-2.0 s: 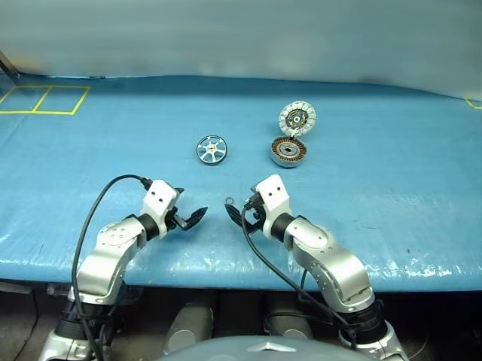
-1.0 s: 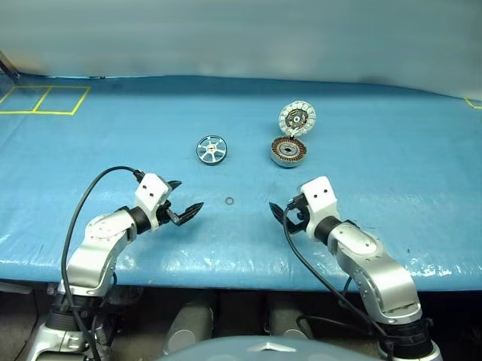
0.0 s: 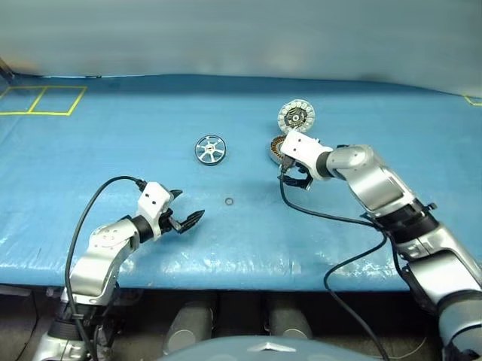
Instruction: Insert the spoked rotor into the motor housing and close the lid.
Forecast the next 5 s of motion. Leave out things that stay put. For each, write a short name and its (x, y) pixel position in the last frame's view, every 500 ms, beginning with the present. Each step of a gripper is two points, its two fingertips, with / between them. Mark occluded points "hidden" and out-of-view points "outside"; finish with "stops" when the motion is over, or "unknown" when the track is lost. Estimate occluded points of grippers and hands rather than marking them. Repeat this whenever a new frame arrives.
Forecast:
motor housing with copper coils: (287, 150) (285, 150) (284, 150) (274, 169) (265, 188) (257, 203) (251, 213) (247, 221) (248, 224) stops
round metal motor lid: (296, 117) (294, 117) (293, 117) (282, 135) (272, 154) (264, 168) (255, 176) (246, 181) (246, 182) (247, 181) (250, 181)
left gripper: (183, 191)/(205, 210) (188, 194)/(209, 214) (191, 197)/(212, 218) (188, 197)/(209, 218) (184, 197)/(206, 218) (183, 197)/(205, 218) (184, 197)/(206, 219) (185, 196)/(207, 217) (185, 192)/(206, 214) (192, 187)/(210, 209) (209, 187)/(222, 212)
right gripper: (277, 178)/(291, 154) (275, 174)/(287, 152) (273, 171)/(283, 150) (266, 189)/(275, 170) (258, 207)/(266, 189) (249, 225)/(258, 204) (240, 240)/(251, 215) (227, 243)/(248, 213) (221, 214)/(255, 190) (236, 217)/(262, 194) (243, 225)/(270, 205)

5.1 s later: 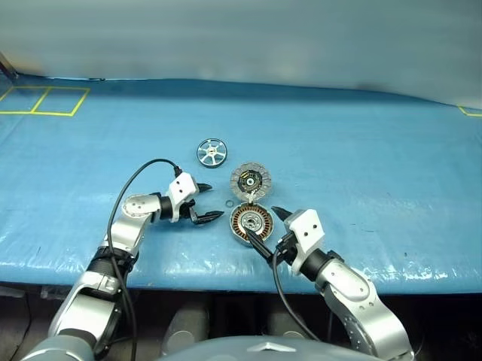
round metal motor lid: (251, 181) (255, 181) (258, 181) stops
spoked rotor: (212, 153) (216, 152) (220, 150) stops
small metal washer: (230, 204) (233, 203) (236, 202) (236, 201) (226, 201) (212, 203) (238, 214) (260, 222) stops
left gripper: (212, 187)/(224, 212) (220, 185)/(231, 210) (228, 183)/(240, 208) (236, 192)/(240, 204) (227, 197)/(230, 204) (213, 198)/(217, 207) (240, 209)/(242, 218) (260, 218)/(260, 225) (249, 215)/(250, 220) (239, 211)/(240, 215) (227, 212)/(228, 215)
right gripper: (244, 227)/(271, 207) (248, 231)/(274, 210) (248, 229)/(273, 207) (246, 228)/(272, 206) (248, 231)/(274, 209) (255, 242)/(281, 220) (259, 240)/(286, 220) (262, 238)/(288, 218) (260, 232)/(281, 216) (258, 226)/(273, 214) (255, 219)/(262, 215)

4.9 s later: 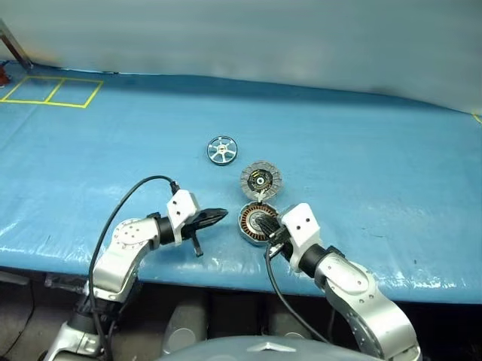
left gripper: (227, 211)/(228, 213) (227, 219)/(228, 221) (228, 226)/(229, 229) (228, 226)/(229, 229) (221, 216)/(221, 218) (196, 173)/(202, 181) (199, 144)/(212, 162) (204, 141)/(214, 158) (208, 145)/(216, 158) (212, 145)/(218, 153) (216, 138)/(224, 144)
right gripper: (255, 219)/(263, 214) (255, 221)/(260, 218) (255, 223)/(258, 220) (255, 221)/(258, 219) (256, 219)/(259, 217) (271, 210)/(274, 208) (274, 210)/(277, 208) stops

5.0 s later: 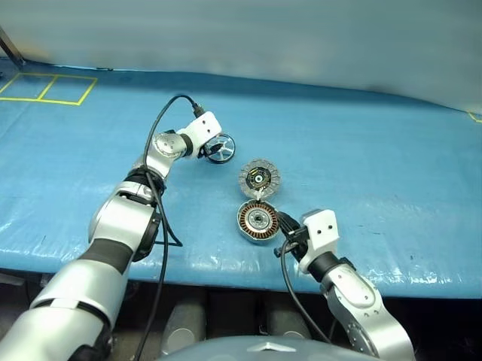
spoked rotor: (220, 148) (221, 149) (221, 149) (222, 149) (222, 149) (222, 149) (223, 147) (218, 143) (205, 130) (222, 153) (241, 182)
left gripper: (216, 138)/(224, 144) (223, 139)/(233, 151) (221, 140)/(229, 150) (216, 143)/(224, 153) (220, 143)/(228, 152) (224, 143)/(231, 152) (223, 145)/(229, 151) (217, 141)/(222, 146) (201, 132)/(207, 138) (216, 153)/(220, 161) (235, 178)/(235, 188)
right gripper: (275, 213)/(278, 211) (271, 211)/(274, 209) (271, 211)/(274, 210) (271, 211)/(274, 210) (272, 211)/(275, 210) (272, 211)/(275, 210) (273, 211)/(276, 210) (272, 210)/(275, 209) (279, 212)/(282, 211) (282, 221)/(284, 219) (277, 229)/(279, 228)

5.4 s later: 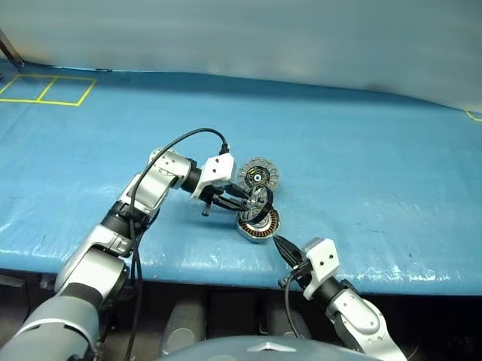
spoked rotor: (255, 205) (254, 208) (255, 212) (257, 216) (257, 217) (255, 217) stops
left gripper: (251, 198)/(248, 209) (248, 201)/(245, 213) (253, 192)/(251, 204) (260, 181)/(260, 191) (251, 189)/(252, 193) (233, 187)/(233, 189) (213, 194)/(214, 196) (211, 199)/(211, 201) (210, 190)/(210, 192) (220, 175)/(221, 177) (234, 160)/(235, 162)
right gripper: (273, 236)/(275, 235) (274, 237)/(276, 236) (276, 237)/(278, 236) (278, 237)/(280, 235) (278, 231)/(281, 230) (273, 216)/(275, 214) (251, 214)/(253, 212) (244, 215)/(247, 213) (241, 205)/(243, 203) (254, 215)/(257, 214) (272, 231)/(275, 230)

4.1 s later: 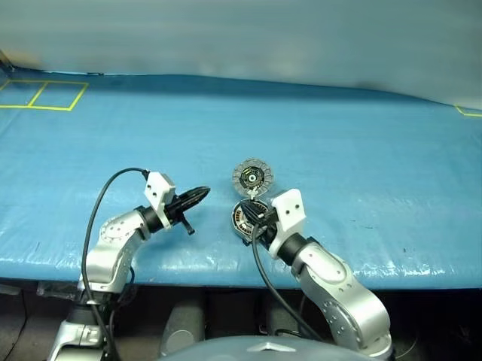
round metal motor lid: (252, 178) (252, 178) (252, 178) (257, 182) (262, 188) (263, 195) (262, 200) (261, 205) (259, 211) (255, 217) (254, 220)
left gripper: (209, 187)/(210, 190) (223, 172)/(224, 174) (237, 157)/(237, 159) (249, 165)/(249, 168) (251, 177)/(251, 180) (249, 188)/(249, 191) (243, 198)/(243, 200) (236, 208)/(236, 210) (230, 218)/(231, 220) (227, 219)/(228, 221) (222, 213)/(223, 216)
right gripper: (240, 203)/(242, 201) (258, 218)/(261, 217) (276, 234)/(279, 233) (278, 237)/(280, 236) (276, 237)/(278, 236) (276, 234)/(278, 232) (279, 215)/(282, 214) (283, 197)/(285, 195) (275, 187)/(277, 185) (254, 208)/(256, 205) (248, 216)/(258, 209)

